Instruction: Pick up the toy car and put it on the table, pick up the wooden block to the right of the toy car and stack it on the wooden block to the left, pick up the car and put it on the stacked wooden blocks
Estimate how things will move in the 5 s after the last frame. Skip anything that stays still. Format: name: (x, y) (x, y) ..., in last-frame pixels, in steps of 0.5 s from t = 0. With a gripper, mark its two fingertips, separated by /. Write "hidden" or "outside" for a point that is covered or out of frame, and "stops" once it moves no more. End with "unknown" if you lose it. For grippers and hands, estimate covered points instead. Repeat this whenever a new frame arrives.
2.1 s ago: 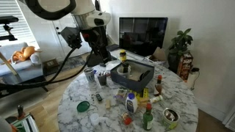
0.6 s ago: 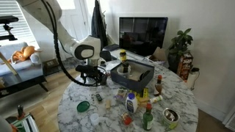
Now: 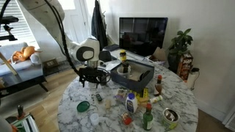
dark green toy car: (99, 97) (99, 97) (99, 97) (99, 97) (99, 97) (104, 95) (108, 92) stops
gripper: (97, 88)/(85, 87) (100, 92)/(88, 94) (102, 95)/(91, 98) (102, 95)/(94, 98) (101, 96)/(98, 97) (105, 91)/(102, 92) (109, 92)/(106, 93) (114, 92)/(106, 93) (116, 97)/(105, 99) (116, 99)/(105, 101) (114, 102)/(104, 103)

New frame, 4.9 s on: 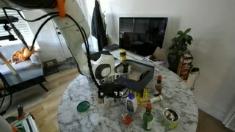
wooden block: (108, 104) (108, 104) (108, 104) (108, 104) (108, 104) (108, 104) (107, 104) (103, 100) (98, 93) (97, 94) (98, 96)
clear plastic package: (120, 95) (119, 96) (117, 97) (117, 98) stops
gripper: (114, 102)/(104, 103) (113, 103)/(104, 104) (115, 102)/(103, 103) (114, 100)/(102, 101) (112, 101)/(99, 102) (112, 103)/(100, 104) (109, 104)/(105, 105) (108, 100)/(104, 101) (98, 94)/(95, 95) (100, 96)/(97, 97) (100, 97)/(97, 98)

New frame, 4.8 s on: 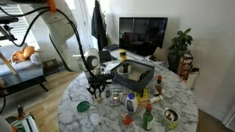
dark green toy car: (108, 94) (108, 94) (108, 94) (108, 94) (108, 94) (108, 94) (106, 93) (103, 93) (100, 91) (99, 92) (97, 93)
gripper: (100, 97)/(96, 98) (101, 97)/(97, 98) (101, 97)/(96, 98) (108, 89)/(97, 92) (113, 89)/(103, 92) (111, 92)/(104, 93) (110, 93)/(107, 94) (107, 92)/(103, 92) (102, 92)/(99, 93) (100, 93)/(97, 94) (99, 94)/(96, 95)

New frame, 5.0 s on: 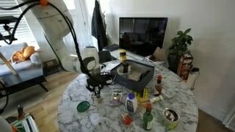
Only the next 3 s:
gripper: (99, 94)/(96, 95) (99, 95)/(96, 96) (99, 95)/(96, 96) (100, 94)/(96, 96) (101, 94)/(95, 96) (105, 86)/(94, 90) (106, 77)/(95, 77)

